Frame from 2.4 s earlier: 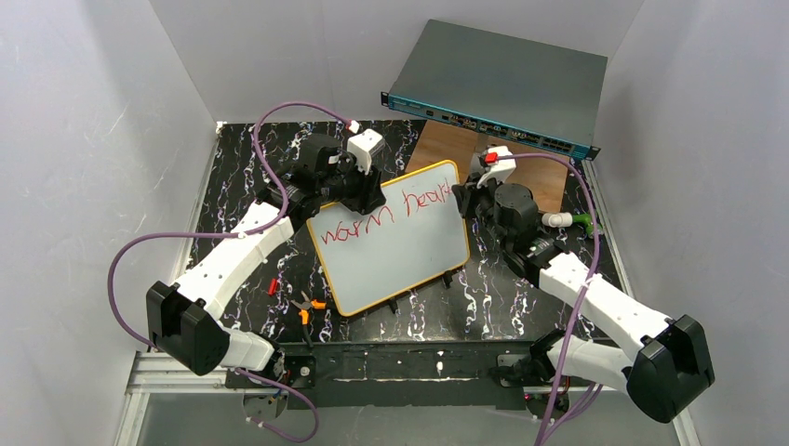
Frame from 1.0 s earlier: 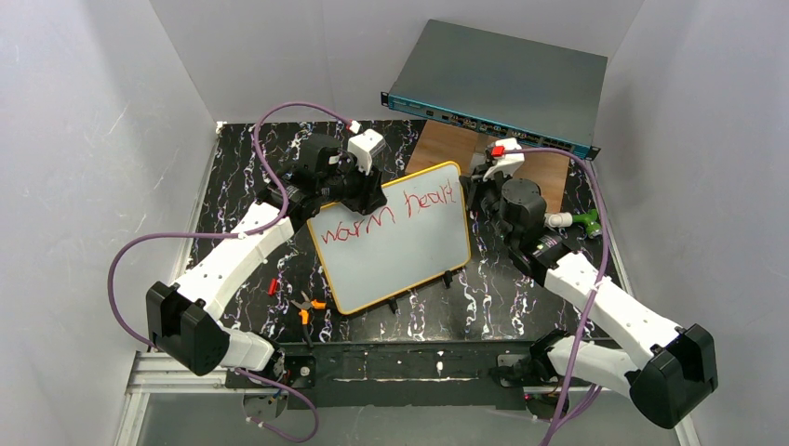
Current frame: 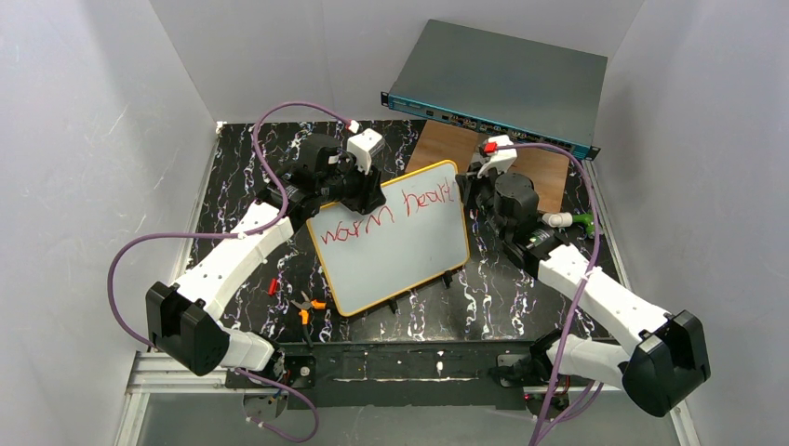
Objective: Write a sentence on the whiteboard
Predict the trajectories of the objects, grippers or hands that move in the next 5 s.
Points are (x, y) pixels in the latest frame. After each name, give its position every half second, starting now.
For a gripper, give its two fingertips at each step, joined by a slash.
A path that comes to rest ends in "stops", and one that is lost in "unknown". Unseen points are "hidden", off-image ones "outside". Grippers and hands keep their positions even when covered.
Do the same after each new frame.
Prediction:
red marker: (469, 184) (466, 186) (468, 188) (472, 190) (473, 193) (473, 194) (471, 195) (477, 197) (481, 216) (465, 229) (425, 259)
robot's right gripper: (458, 174)/(460, 174) (456, 175)/(458, 175) (460, 179)/(461, 178) (463, 178)/(465, 177) (465, 184)/(467, 183) (461, 185)/(463, 185) (458, 187)/(460, 186) (477, 187)/(479, 186) (471, 213)/(472, 213) (436, 234)/(437, 233) (396, 268)/(397, 267)

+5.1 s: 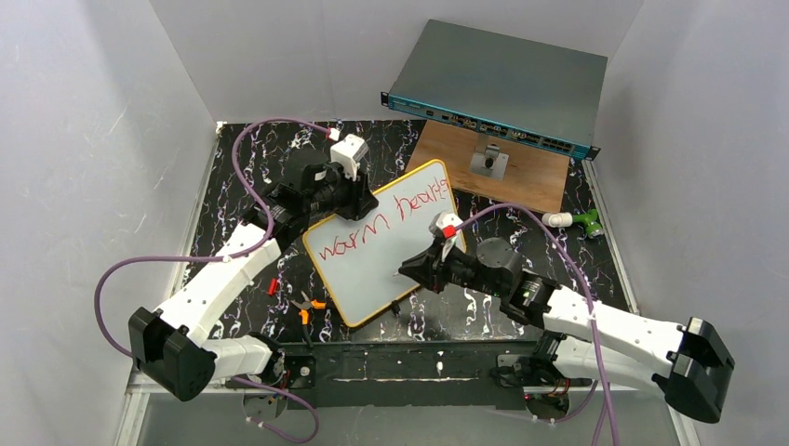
yellow-framed whiteboard: (388, 241) (394, 243) (397, 243) (401, 243) (405, 245) (410, 244) (413, 240) stops
red marker: (414, 267) (398, 273) (403, 270) (409, 267) (413, 268) (413, 270) (408, 274) (402, 277) (400, 272) (400, 272) (394, 275)
robot's left gripper: (371, 197)/(379, 201) (378, 200)/(380, 201) (385, 201)/(389, 206) (387, 213)/(391, 220) (393, 215)/(395, 221) (396, 207)/(399, 213) (398, 202)/(401, 209) stops
robot's right gripper: (399, 266)/(400, 265) (381, 273)/(382, 271) (385, 268)/(385, 266) (394, 264)/(395, 262) (400, 265)/(401, 264) (399, 266)/(400, 264) (389, 274)/(390, 272) (387, 270)/(388, 268) (385, 269)/(386, 267) (388, 268)/(389, 266) (376, 270)/(377, 268)

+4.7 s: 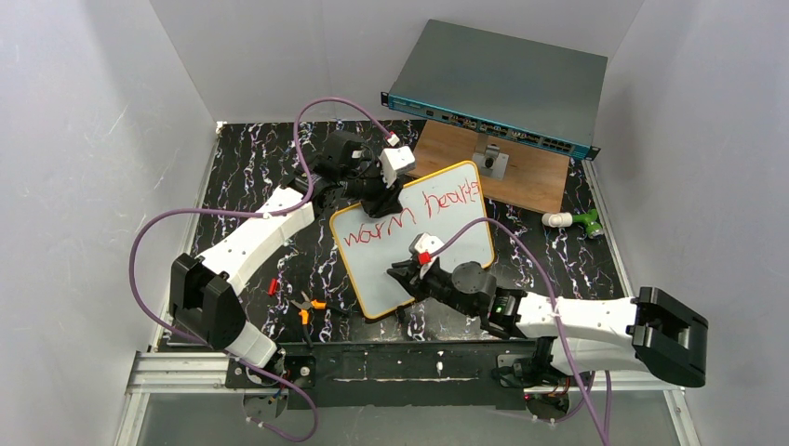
red marker: (401, 274) (389, 276) (382, 280) (382, 289) (389, 284) (396, 276) stops
robot's right gripper: (387, 268)/(389, 266) (376, 270)/(377, 268) (368, 276)/(369, 274) (370, 285)/(371, 284) (377, 281)/(378, 280) (378, 275)/(379, 274) (385, 266)/(386, 264) (385, 265)/(387, 264) (381, 270)/(382, 269) (386, 272)/(388, 271) (389, 266)/(391, 265)

